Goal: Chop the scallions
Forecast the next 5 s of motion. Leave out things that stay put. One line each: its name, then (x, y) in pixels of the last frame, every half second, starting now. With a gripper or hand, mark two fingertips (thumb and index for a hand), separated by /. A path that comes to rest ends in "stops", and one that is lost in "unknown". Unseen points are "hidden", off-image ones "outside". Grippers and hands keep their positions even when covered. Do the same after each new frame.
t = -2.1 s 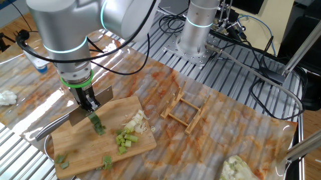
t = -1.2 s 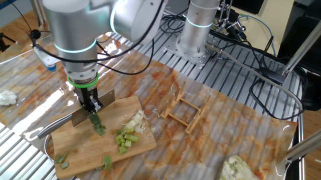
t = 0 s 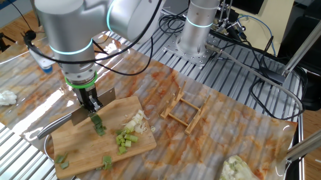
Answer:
steel cleaver: (85, 111) (82, 109) (82, 109) (84, 109) (86, 109) (89, 113) (93, 114) (91, 113) stops
wooden cutting board: (101, 136) (101, 136) (101, 136) (101, 136) (102, 137) (105, 141) stops
dark green scallion stalk: (95, 119) (95, 119) (95, 119) (95, 119) (96, 119) (99, 123) (101, 125) stops
gripper: (92, 112)/(92, 111) (90, 110)/(90, 110) (91, 110)/(90, 110) (92, 111)/(92, 110) (92, 111)/(92, 111) (96, 115)/(96, 115) (100, 117)/(99, 117) (99, 117)/(99, 117) (94, 112)/(94, 112) stops

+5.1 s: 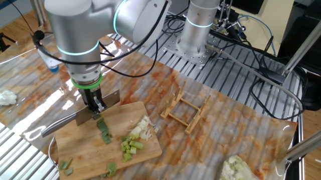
steel cleaver: (89, 111) (91, 110) (92, 113) (93, 114) (91, 115) (89, 109) (82, 99) (73, 89) (75, 90) (78, 89) (80, 92)
dark green scallion stalk: (101, 125) (102, 125) (103, 128) (104, 129) (104, 130) (104, 131) stops
short green scallion piece: hidden hidden hidden hidden hidden (94, 112) (94, 112) (94, 112) (94, 112) (92, 122) (89, 133)
human hand: outside outside outside outside outside outside outside (84, 125)/(95, 118) (85, 119)/(93, 112) (87, 128)/(93, 122) (88, 138)/(94, 132)
gripper: (96, 113)/(96, 113) (98, 113)/(97, 113) (100, 116)/(100, 116) (100, 116)/(100, 116) (98, 116)/(98, 116) (95, 111)/(95, 110) (88, 95)/(88, 95) (81, 90)/(81, 90) (82, 93)/(82, 93) (85, 90)/(85, 90) (87, 89)/(87, 88)

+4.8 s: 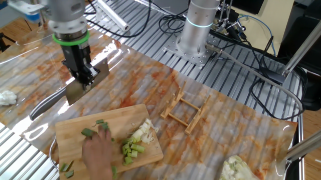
steel cleaver: (80, 87) (81, 99) (83, 110) (84, 120) (87, 132) (87, 134) stops
gripper: (86, 89)/(86, 89) (87, 89)/(87, 89) (88, 101)/(88, 101) (92, 116)/(92, 116) (94, 127)/(94, 127) (94, 130)/(94, 130) (93, 130)/(93, 130) (94, 132)/(93, 132) stops

